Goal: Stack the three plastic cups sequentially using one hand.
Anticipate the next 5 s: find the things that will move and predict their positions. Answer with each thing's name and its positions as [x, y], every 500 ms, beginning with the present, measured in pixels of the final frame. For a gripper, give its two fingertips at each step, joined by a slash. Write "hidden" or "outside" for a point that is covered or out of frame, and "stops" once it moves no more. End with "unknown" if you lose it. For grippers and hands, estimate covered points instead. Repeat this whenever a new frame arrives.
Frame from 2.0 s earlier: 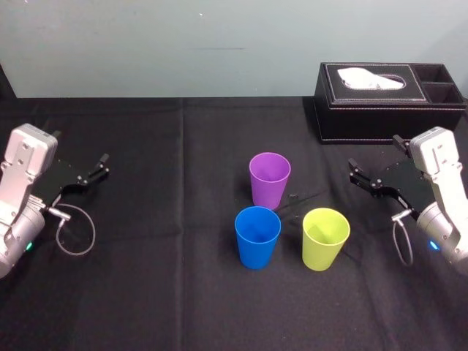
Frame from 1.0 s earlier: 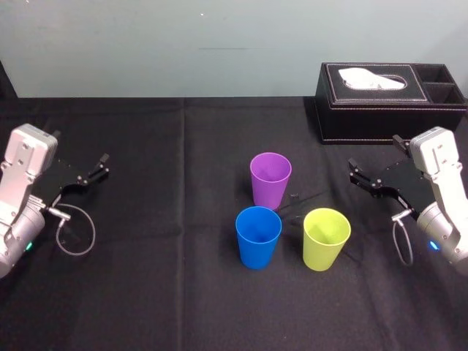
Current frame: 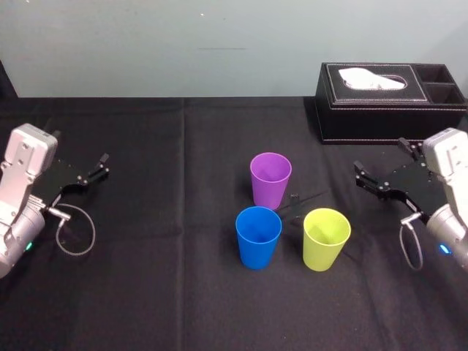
robot's right gripper: [358, 163]/[399, 142] [374, 169]/[414, 146] [371, 202]/[405, 171] [363, 237]/[392, 201] [345, 263]/[371, 226] [331, 269]/[357, 233] [323, 259]/[349, 224] [312, 250]/[338, 216] [306, 249]/[331, 216] [308, 245]/[328, 218] [309, 244]/[328, 219]

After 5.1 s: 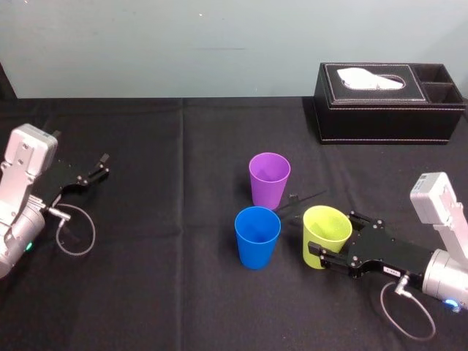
lime green plastic cup: [325, 236] [333, 201] [341, 165] [329, 149] [311, 141] [294, 142] [276, 143] [273, 147] [273, 152] [274, 154] [271, 166]
robot's right gripper: [309, 244]/[328, 219] [319, 211]/[342, 186] [322, 173]/[347, 147] [310, 157]/[335, 131] [291, 148]/[316, 124] [270, 150]/[293, 125] [259, 151]/[282, 126] [257, 154]/[279, 130] [258, 160]/[280, 136] [259, 161]/[280, 138] [256, 166]/[285, 134]

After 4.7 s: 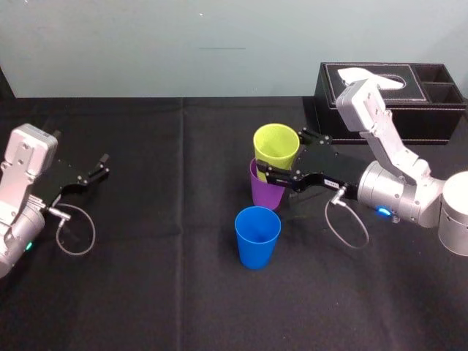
lime green plastic cup: [274, 154] [269, 174] stops
robot's right gripper: [258, 163]/[282, 136] [256, 166]/[285, 134] [262, 163]/[291, 131] [287, 177]/[315, 142] [296, 228]/[321, 189] [282, 259]/[304, 218] [272, 264]/[293, 224] [260, 259]/[280, 221] [246, 255]/[265, 217] [242, 253]/[262, 215] [244, 247]/[259, 219]

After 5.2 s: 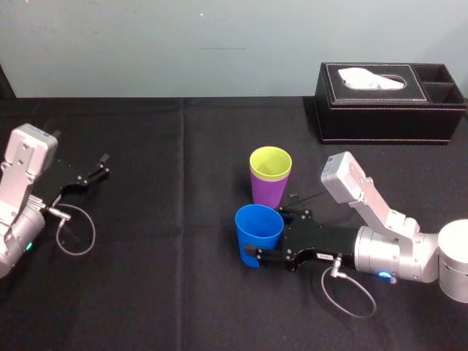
blue plastic cup: [258, 235] [258, 235] [268, 223] [287, 181] [290, 148] [285, 145] [279, 142] [273, 140] stops
robot's right gripper: [245, 247]/[259, 220] [245, 247]/[259, 220] [255, 234]/[271, 206] [272, 191]/[290, 163] [275, 159]/[294, 132] [268, 149]/[287, 124] [261, 149]/[279, 125] [259, 150]/[277, 126] [258, 152]/[276, 129] stops

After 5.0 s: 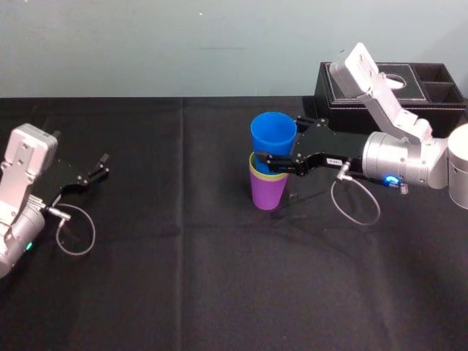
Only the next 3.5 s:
blue plastic cup: [273, 143] [270, 169] stops
robot's right gripper: [257, 155]/[277, 128] [256, 158]/[280, 125] [256, 155]/[281, 122] [294, 129]/[324, 100] [339, 132]/[372, 110] [357, 154]/[391, 136] stops

